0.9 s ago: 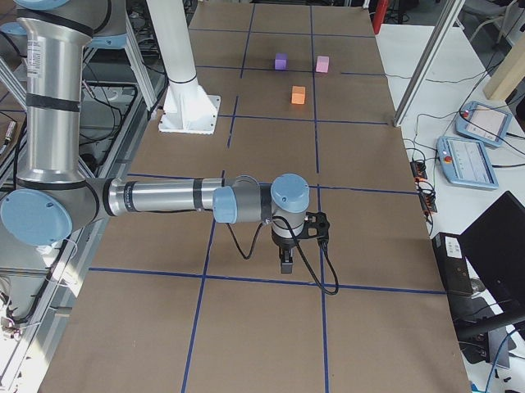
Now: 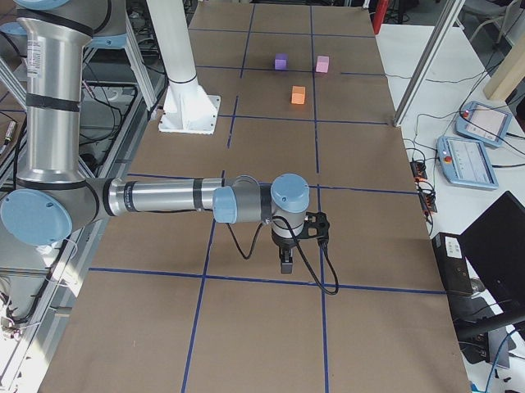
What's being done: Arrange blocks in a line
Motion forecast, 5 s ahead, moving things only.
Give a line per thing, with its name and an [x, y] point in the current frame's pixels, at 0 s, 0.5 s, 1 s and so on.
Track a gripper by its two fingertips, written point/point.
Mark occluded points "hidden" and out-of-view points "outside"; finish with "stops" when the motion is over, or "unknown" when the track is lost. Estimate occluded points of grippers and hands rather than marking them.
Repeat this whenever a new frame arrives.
orange block: [299, 95] [299, 95] [299, 95] [299, 95] [299, 95] [299, 95] [300, 91] [302, 85] [304, 72] [304, 63] [303, 63]
right gripper: outside outside [318, 62]/[318, 57] [313, 83]/[313, 77] [307, 90]/[307, 84] [300, 97]/[300, 91] [299, 96]/[299, 89] [301, 89]/[301, 83] [302, 75]/[302, 69] [304, 60]/[304, 54] [308, 45]/[308, 40]

